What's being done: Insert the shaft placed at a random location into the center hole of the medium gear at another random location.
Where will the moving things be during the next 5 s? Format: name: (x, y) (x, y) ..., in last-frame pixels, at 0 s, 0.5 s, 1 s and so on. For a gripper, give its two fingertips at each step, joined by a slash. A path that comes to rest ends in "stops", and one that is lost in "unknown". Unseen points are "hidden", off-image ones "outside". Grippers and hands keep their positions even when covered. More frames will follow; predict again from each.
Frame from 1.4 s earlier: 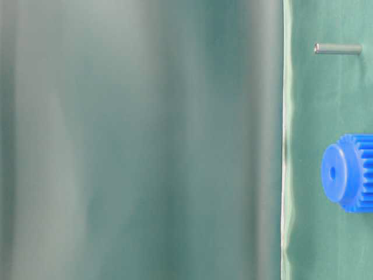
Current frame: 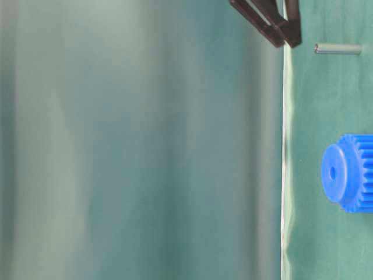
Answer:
metal shaft: (338, 49) (337, 49) (337, 50) (320, 48) (304, 47) (288, 56) (293, 114) (288, 155) (286, 162) (284, 163) (283, 165)
black gripper: (295, 45)/(279, 45) (306, 53)/(296, 52) (316, 61)/(312, 58) (299, 60)/(296, 57) (282, 59)/(279, 57) (266, 68)/(264, 66) (271, 127)/(268, 125) (265, 168)/(263, 166) (262, 175)/(260, 173) (260, 177)/(258, 174) (258, 178)/(256, 176)

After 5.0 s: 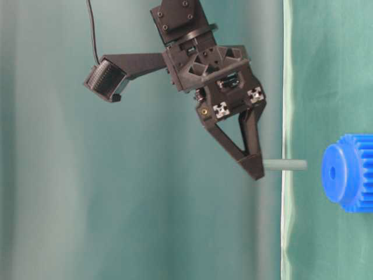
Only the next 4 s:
metal shaft: (283, 164) (282, 173) (308, 173) hidden hidden hidden (346, 173) stops
black gripper: (258, 178)/(256, 176) (258, 186)/(255, 184) (290, 187)/(287, 185) (310, 188)/(305, 185) (322, 189)/(314, 185) (323, 191)/(311, 185) (268, 192)/(255, 182) (231, 150)/(228, 148) (201, 69)/(197, 69)

